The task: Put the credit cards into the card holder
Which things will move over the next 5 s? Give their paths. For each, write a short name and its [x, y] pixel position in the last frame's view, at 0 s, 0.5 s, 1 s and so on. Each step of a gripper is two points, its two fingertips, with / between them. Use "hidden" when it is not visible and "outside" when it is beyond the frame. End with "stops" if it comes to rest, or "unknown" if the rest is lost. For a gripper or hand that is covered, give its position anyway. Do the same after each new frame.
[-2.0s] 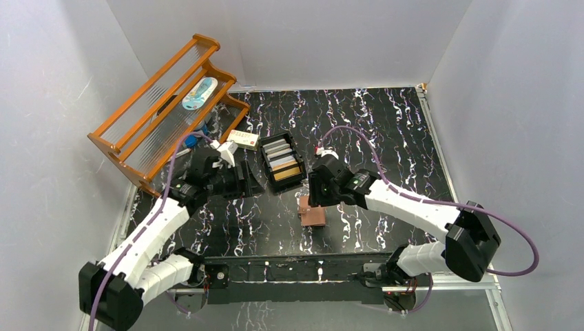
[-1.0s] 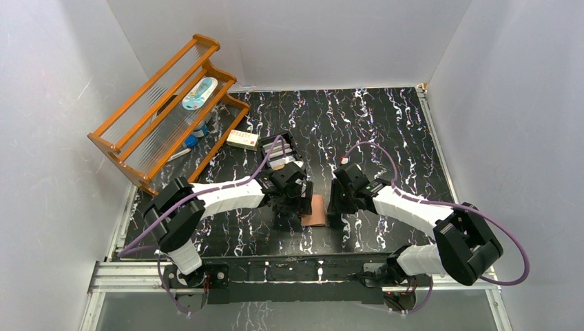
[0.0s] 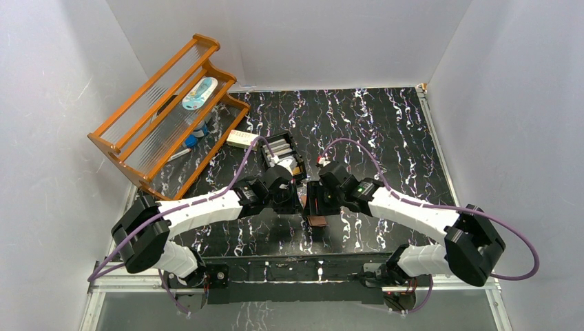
brown leather card holder: [315, 210] [313, 211] [310, 212] [306, 217] [301, 217] [298, 217] stops
robot's left gripper: [301, 209]/[303, 209] [301, 211]/[302, 211] [290, 214]/[291, 214] [276, 219]/[278, 219] [272, 220]/[274, 220] stops
robot's right gripper: [304, 213]/[317, 213] [311, 210]/[322, 210] [324, 206]/[333, 205] [328, 218]/[337, 218] [319, 213]/[329, 212] [302, 174]/[311, 168] [289, 158]/[295, 146] [288, 168]/[289, 155] [288, 172]/[286, 158] [285, 165]/[284, 157] [285, 157]/[285, 157]

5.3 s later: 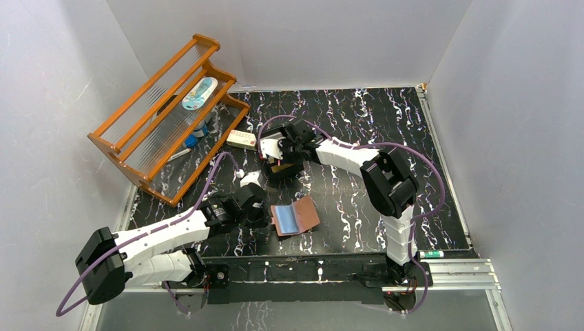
brown leather card holder: [295, 217] [289, 220] [281, 223] stops
black tray of cards: [280, 156] [281, 155] [281, 153] [288, 161] [296, 172] [303, 180] stops
robot's left gripper: [268, 219]/[271, 219] [254, 211]/[268, 208] [250, 176]/[265, 171] [259, 169]/[274, 165] [281, 170]/[286, 169] [291, 168]/[297, 168] [287, 177]/[294, 177] [287, 177]/[291, 177] [287, 175]/[291, 175] [282, 175]/[291, 176] [280, 178]/[286, 178]
robot's right gripper: [287, 158]/[287, 156] [290, 141]/[297, 132] [294, 143]/[302, 137] [303, 155]/[306, 153] [317, 180]/[321, 179] [314, 174]/[330, 168] [304, 180]/[316, 164] [297, 192]/[305, 172] [294, 191]/[299, 171] [298, 181]/[306, 161] [301, 178]/[308, 158]

